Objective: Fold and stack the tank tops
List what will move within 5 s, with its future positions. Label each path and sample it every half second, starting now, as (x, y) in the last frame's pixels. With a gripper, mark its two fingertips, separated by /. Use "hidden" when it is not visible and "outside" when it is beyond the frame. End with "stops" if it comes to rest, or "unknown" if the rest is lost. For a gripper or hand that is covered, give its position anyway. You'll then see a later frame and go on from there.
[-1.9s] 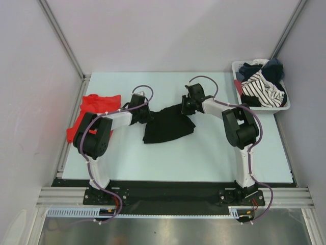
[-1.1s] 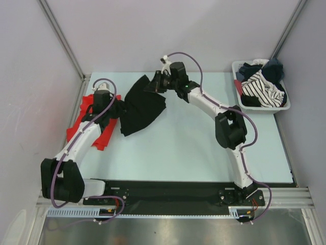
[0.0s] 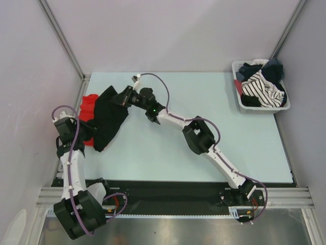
black tank top: (107, 118) (147, 115) (164, 124) (164, 123) (165, 122) (165, 122) (165, 122) (165, 122) (165, 122) (167, 121) (176, 118)
red tank top: (95, 120) (95, 120) (95, 120) (95, 120) (95, 120) (96, 122) (99, 128) (102, 134) (103, 136) (105, 137) (108, 136)
robot's left gripper: (97, 127)/(97, 126) (127, 122)/(128, 122) (144, 120)/(144, 120) (124, 118)/(137, 111) (111, 109)/(125, 106) (114, 117)/(114, 117) (115, 134)/(115, 134) (121, 144)/(121, 144) (117, 146)/(128, 143) (123, 135)/(136, 133) (129, 133)/(141, 134)
robot's right gripper: (111, 99)/(111, 99) (156, 96)/(156, 96) (181, 109)/(181, 109) (183, 103)/(191, 108) (188, 103)/(196, 107) (188, 103)/(195, 107) (160, 107)/(168, 109) (139, 128)/(146, 128) (136, 132)/(141, 132) (143, 129)/(148, 129) (150, 125)/(158, 126)

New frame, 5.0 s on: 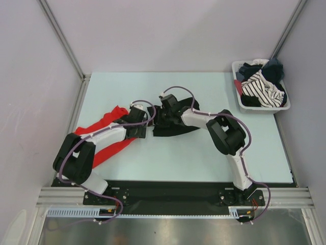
red tank top: (108, 136) (110, 136) (121, 140) (122, 140) (123, 140) (123, 140) (123, 140) (123, 140) (124, 140) stops
robot's left gripper: (129, 133)/(141, 134) (138, 136)/(138, 136) (148, 145)/(149, 145) (136, 140)/(149, 141) (102, 146)/(115, 135) (87, 156)/(99, 142) (87, 158)/(96, 147) (95, 143)/(95, 143) (101, 139)/(101, 139) (104, 137)/(104, 137) (97, 148)/(106, 139)
robot's right gripper: (149, 125)/(157, 126) (153, 123)/(162, 125) (145, 125)/(154, 127) (145, 133)/(154, 134) (142, 135)/(149, 134) (142, 132)/(152, 130) (142, 133)/(151, 131) (143, 133)/(145, 132) (143, 132)/(143, 132) (139, 125)/(139, 125) (143, 129)/(144, 128)

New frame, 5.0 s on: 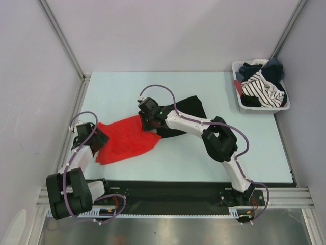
red tank top: (126, 140) (128, 139) (128, 139) (128, 139) (127, 140) (125, 140) (127, 137) (133, 130) (139, 123) (146, 119) (161, 110)
robot's left gripper: (96, 148)/(106, 139) (86, 147)/(96, 134) (98, 150)/(109, 137) (100, 147)/(106, 140) (102, 142)/(103, 140) (103, 136)/(103, 136) (104, 133)/(104, 133) (105, 127)/(105, 127) (111, 123)/(111, 123) (124, 120)/(124, 120) (138, 111)/(138, 111)
robot's right gripper: (144, 129)/(145, 129) (146, 132)/(154, 131) (144, 134)/(153, 132) (143, 134)/(152, 132) (141, 130)/(146, 129) (142, 131)/(142, 131) (135, 124)/(135, 124) (140, 116)/(140, 116) (148, 108)/(148, 108) (154, 105)/(154, 105) (169, 96)/(169, 96)

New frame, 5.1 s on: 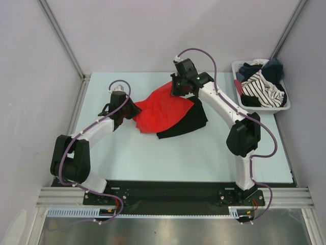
red tank top: (162, 109) (178, 107) (182, 113) (181, 114) (181, 114) (181, 114) (181, 114) (181, 115) (181, 116) stops
robot's left gripper: (140, 110)/(140, 110) (152, 105)/(152, 105) (158, 112)/(161, 111) (143, 113)/(158, 107) (144, 128)/(157, 124) (149, 127)/(160, 124) (156, 130)/(158, 129) (155, 128)/(155, 128) (159, 133)/(159, 133) (145, 141)/(157, 139) (167, 112)/(172, 111)
robot's right gripper: (172, 95)/(172, 95) (195, 94)/(195, 94) (199, 104)/(205, 106) (201, 108)/(213, 113) (206, 113)/(214, 117) (205, 113)/(214, 119) (207, 118)/(209, 120) (212, 116)/(212, 116) (216, 116)/(216, 116) (215, 118)/(221, 121) (191, 101)/(191, 101)

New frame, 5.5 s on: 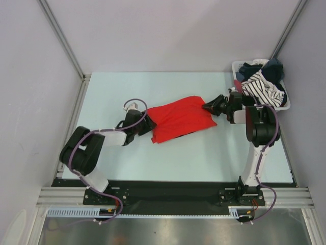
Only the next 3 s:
red tank top: (181, 118) (179, 118) (176, 118) (158, 121) (135, 126) (128, 128) (128, 128)
robot's left gripper: (148, 128)/(156, 124) (135, 126)/(148, 121) (132, 131)/(145, 127) (121, 132)/(136, 127) (120, 132)/(135, 127) (126, 136)/(141, 133) (129, 139)/(143, 141)
robot's right gripper: (202, 106)/(203, 107) (215, 115)/(216, 116) (207, 128)/(208, 129) (157, 104)/(159, 105) (161, 117)/(167, 119) (193, 126)/(208, 127) (206, 137)/(222, 137)

